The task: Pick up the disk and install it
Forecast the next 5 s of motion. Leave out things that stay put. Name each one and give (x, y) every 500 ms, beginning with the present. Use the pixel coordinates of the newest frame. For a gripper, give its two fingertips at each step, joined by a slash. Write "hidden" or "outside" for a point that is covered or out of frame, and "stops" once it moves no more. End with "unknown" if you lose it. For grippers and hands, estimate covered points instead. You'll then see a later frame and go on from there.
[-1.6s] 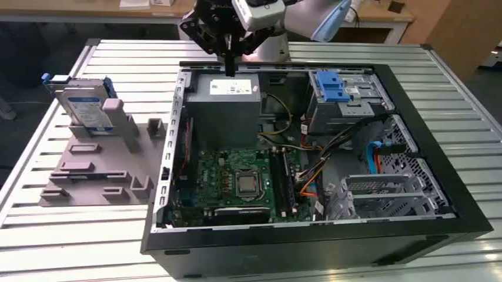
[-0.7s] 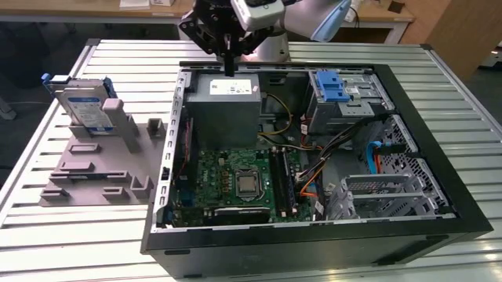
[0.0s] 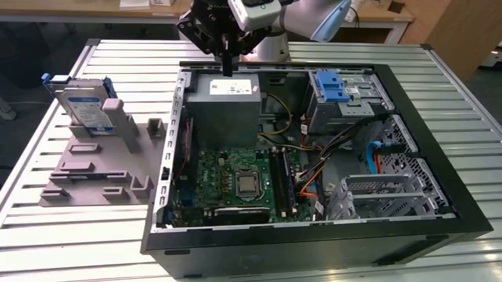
gripper: (228, 74)/(227, 74) (226, 74)/(225, 74) (221, 74)/(221, 74) (215, 75)/(215, 75) (213, 75)/(212, 75) (212, 75)/(212, 75) (211, 75)/(211, 75) stops

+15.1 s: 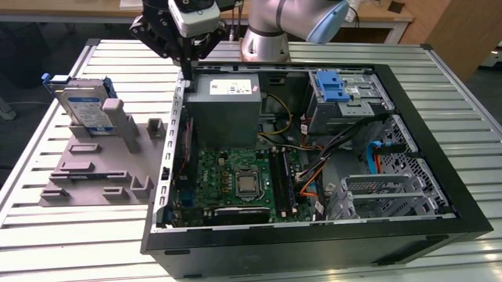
gripper: (189, 77)/(189, 77) (188, 77)/(188, 77) (187, 77)/(187, 77) (186, 77)/(185, 77) (184, 77)/(184, 77) (183, 78)/(183, 78) (182, 78)/(182, 78) (181, 78)/(180, 78) stops

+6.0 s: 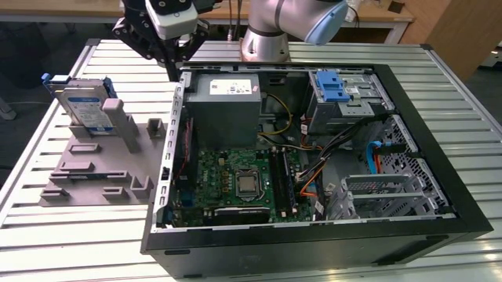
gripper: (175, 78)/(175, 78) (174, 78)/(174, 78) (173, 79)/(173, 79) (172, 79)/(172, 79) (171, 79)/(170, 79) (170, 79)/(169, 79) (167, 79)/(167, 79) (164, 79)/(164, 79) stops

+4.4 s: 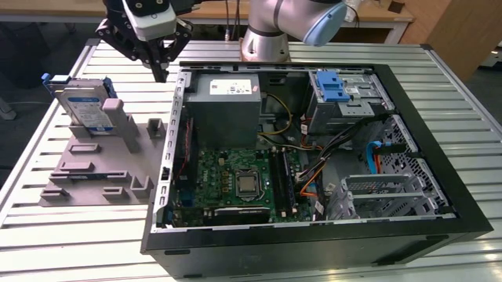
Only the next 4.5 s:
gripper: (162, 79)/(161, 79) (161, 79)/(160, 79) (158, 79)/(158, 79) (156, 79)/(155, 79) (153, 79)/(152, 79) (149, 79)/(149, 79) (146, 79)/(145, 79) (142, 79)/(142, 79) (139, 80)/(139, 80) (137, 80)/(136, 80)

